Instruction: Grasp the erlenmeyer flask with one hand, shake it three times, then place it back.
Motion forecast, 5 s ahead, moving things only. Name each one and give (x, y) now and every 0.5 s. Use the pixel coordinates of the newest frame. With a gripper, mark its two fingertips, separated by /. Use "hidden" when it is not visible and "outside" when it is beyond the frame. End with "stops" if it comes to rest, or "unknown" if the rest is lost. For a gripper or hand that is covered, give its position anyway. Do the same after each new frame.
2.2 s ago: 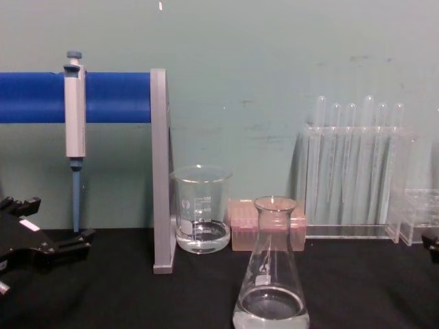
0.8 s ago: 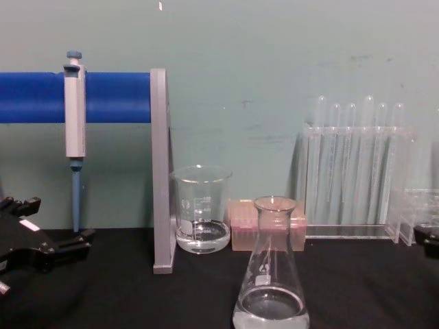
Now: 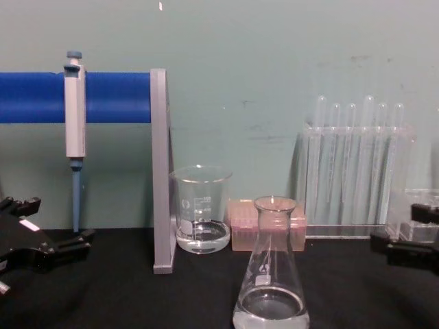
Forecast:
glass erlenmeyer flask: (272, 278) (272, 278) (272, 278) (272, 278) (272, 278) (272, 278) (272, 278) (272, 278) (272, 278) (272, 278) (276, 269)
robot's right gripper: (376, 237)/(416, 209) (332, 244)/(369, 219) (293, 240)/(329, 214) (266, 236)/(302, 209) (249, 234)/(286, 208) (241, 236)/(278, 210) (240, 233)/(277, 208) (240, 233)/(277, 207) (241, 232)/(276, 208) (249, 226)/(268, 213) (252, 223)/(269, 212)

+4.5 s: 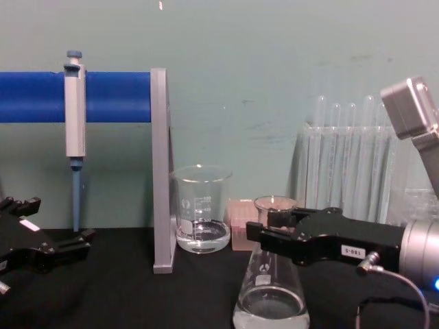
glass erlenmeyer flask: (272, 278) (276, 269) (286, 239) (299, 203) (304, 186) (303, 186) (289, 199) (262, 225) (247, 252) (242, 271) (239, 275)
robot's right gripper: (249, 226)/(268, 213) (252, 223)/(269, 212) (266, 185)/(284, 176) (284, 143)/(303, 136) (290, 120)/(309, 114) (288, 124)/(307, 118) (274, 133)/(292, 126) (240, 153)/(257, 141) (220, 180)/(232, 163) (215, 198)/(225, 177) (210, 208)/(219, 185)

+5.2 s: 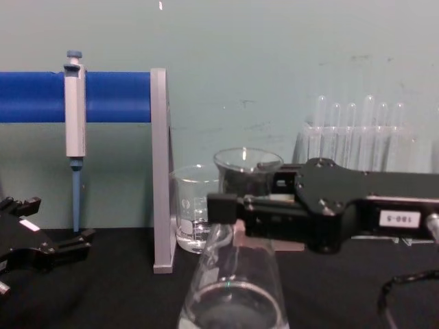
glass erlenmeyer flask: (238, 273) (249, 221) (283, 211) (317, 202) (329, 198) (300, 210) (265, 237) (247, 266) (243, 281) (243, 276) (258, 249)
robot's right gripper: (210, 201)/(220, 180) (230, 152)/(248, 141) (278, 138)/(300, 132) (317, 140)/(341, 135) (322, 142)/(345, 137) (284, 151)/(305, 144) (243, 168)/(260, 156) (219, 196)/(232, 176) (216, 212)/(225, 187) (216, 212)/(226, 187) (228, 177)/(243, 160)

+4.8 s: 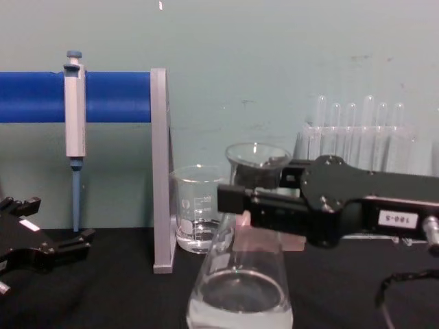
glass erlenmeyer flask: (245, 261) (277, 230) (307, 205) (333, 201) (340, 199) (341, 198) (328, 202) (299, 214) (285, 228) (276, 249) (271, 272)
robot's right gripper: (220, 191)/(233, 171) (253, 154)/(272, 143) (290, 148)/(312, 141) (320, 146)/(343, 141) (341, 146)/(365, 141) (341, 143)/(365, 139) (313, 145)/(336, 139) (279, 156)/(299, 146) (267, 164)/(286, 153) (251, 191)/(269, 178) (245, 222)/(262, 207)

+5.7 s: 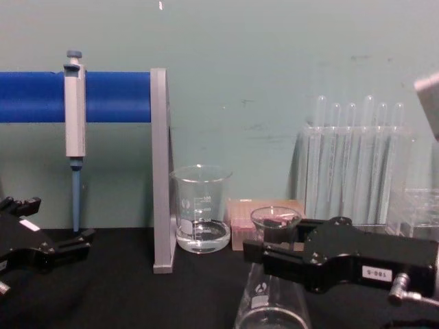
robot's right gripper: (247, 243)/(264, 227) (247, 248)/(263, 232) (246, 251)/(263, 235) (245, 251)/(263, 233) (237, 260)/(272, 225) (244, 261)/(279, 225) (288, 274)/(320, 236) (338, 246)/(370, 213) (364, 179)/(411, 164) (365, 198)/(418, 189) (362, 228)/(414, 218)

